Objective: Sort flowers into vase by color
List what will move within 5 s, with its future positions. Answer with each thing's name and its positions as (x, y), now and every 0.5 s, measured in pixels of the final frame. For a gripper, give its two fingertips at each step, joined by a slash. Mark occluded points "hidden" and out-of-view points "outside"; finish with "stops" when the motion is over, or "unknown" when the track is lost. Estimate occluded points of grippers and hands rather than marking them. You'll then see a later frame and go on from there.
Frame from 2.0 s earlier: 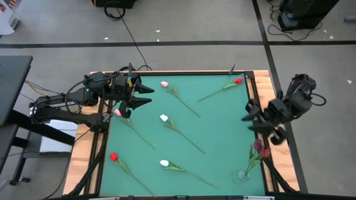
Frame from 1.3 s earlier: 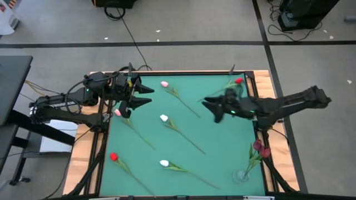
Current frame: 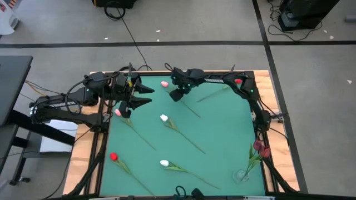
pink tulip: (178, 97) (178, 97) (179, 98) (183, 107) (184, 110) (184, 109) (182, 107) (186, 102) (201, 104) (239, 138) (255, 159)
robot's right gripper: (177, 96)/(181, 94) (179, 99)/(183, 96) (184, 106)/(185, 105) (191, 113)/(192, 113) (188, 118)/(191, 113) (183, 112)/(186, 108) (184, 112)/(184, 111) (183, 94)/(183, 94) (201, 111)/(201, 111) (240, 150)/(240, 150) (254, 168)/(254, 168)

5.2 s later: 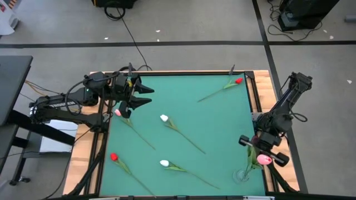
pink tulip: (255, 163) (256, 165) (256, 166) (255, 166) (254, 167) (253, 167) (250, 174) stops
clear glass vase: (241, 176) (241, 176) (241, 176) (240, 177) (238, 180) (236, 183) stops
bunch of dark red tulips: (255, 153) (255, 153) (254, 153) (253, 154) (252, 155) (251, 156) (251, 159) (255, 161) (259, 162) stops
robot's right gripper: (254, 169)/(254, 169) (255, 171)/(255, 171) (257, 171)/(256, 171) (255, 172)/(252, 171) (255, 172)/(249, 169) (252, 176)/(247, 172) (252, 184)/(245, 180) (264, 189)/(250, 180) (238, 176)/(229, 164) (211, 165)/(209, 153) (224, 177)/(224, 167)

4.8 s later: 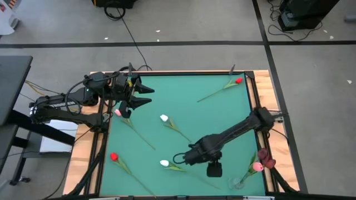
pink tulip: (251, 172) (251, 172) (253, 173) (255, 168) (257, 166) stops
clear glass vase: (236, 183) (236, 183) (238, 183) (240, 179) (240, 176) stops
bunch of dark red tulips: (261, 163) (261, 163) (264, 165) (264, 162) (266, 161) stops
robot's right gripper: (219, 167)/(219, 157) (232, 186)/(233, 176) (239, 188)/(241, 178) (239, 183)/(240, 173) (233, 175)/(234, 165) (218, 150)/(220, 140) (184, 121)/(188, 114) (170, 128)/(172, 122) (150, 123)/(153, 118) (156, 99)/(161, 96) (163, 94)/(168, 90)

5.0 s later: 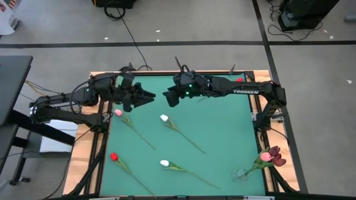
pink tulip: (131, 126) (131, 126) (131, 126) (131, 126) (131, 126) (131, 127) (144, 114) (165, 95) (173, 85) (175, 80) (175, 80)
robot's left gripper: (155, 96)/(154, 100) (156, 96)/(157, 97) (127, 118)/(133, 116) (130, 125)/(136, 122) (132, 129)/(137, 125) (131, 128)/(132, 127) (145, 118)/(146, 118) (167, 94)/(167, 94) (175, 91)/(175, 92) (175, 88)/(175, 89) (176, 88)/(176, 88)
robot's right gripper: (163, 94)/(168, 90) (165, 93)/(169, 89) (171, 88)/(175, 84) (175, 85)/(178, 80) (180, 83)/(183, 79) (181, 83)/(184, 79) (180, 85)/(182, 82) (177, 96)/(179, 93) (178, 86)/(180, 83) (173, 84)/(176, 80) (173, 85)/(174, 84)

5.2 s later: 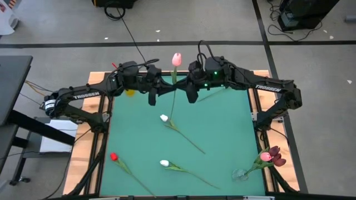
pink tulip: (175, 81) (180, 81) (197, 84) (214, 97) (235, 116) (244, 140) (247, 154) (249, 163) (249, 169) (247, 172) (245, 175)
bunch of dark red tulips: (268, 161) (268, 161) (268, 161) (268, 161) (268, 161) (268, 161) (268, 161) (270, 163) (271, 166) (272, 168) (273, 170)
robot's left gripper: (176, 88)/(176, 89) (168, 82)/(167, 88) (154, 90)/(153, 99) stops
robot's right gripper: (173, 86)/(174, 85) (176, 87)/(176, 87) (197, 91)/(197, 91) (214, 103)/(214, 103) (235, 123)/(235, 123) (249, 150)/(249, 149) (246, 162)/(246, 161) (251, 169)/(249, 168) (259, 176)/(252, 172) (261, 172)/(253, 167) (256, 167)/(248, 160)

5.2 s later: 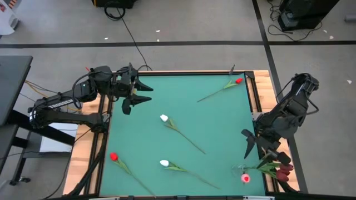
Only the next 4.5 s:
pink tulip: (263, 161) (260, 159) (258, 158) (256, 155) (256, 155) (256, 150) (249, 139) (232, 126) (215, 112) (204, 108)
robot's left gripper: (153, 90)/(151, 99) (153, 90)/(151, 99) (153, 90)/(151, 99) (153, 90)/(151, 99) (152, 85)/(151, 94) (150, 81)/(148, 90) (147, 77)/(144, 86) (164, 75)/(164, 83) (196, 93)/(196, 102) (202, 95)/(203, 104)
robot's right gripper: (258, 169)/(246, 160) (255, 166)/(242, 153) (249, 165)/(236, 151) (244, 165)/(231, 149) (242, 163)/(231, 148) (243, 145)/(233, 131) (246, 108)/(242, 93) (238, 92)/(240, 78) (214, 81)/(223, 75) (200, 82)/(210, 77)

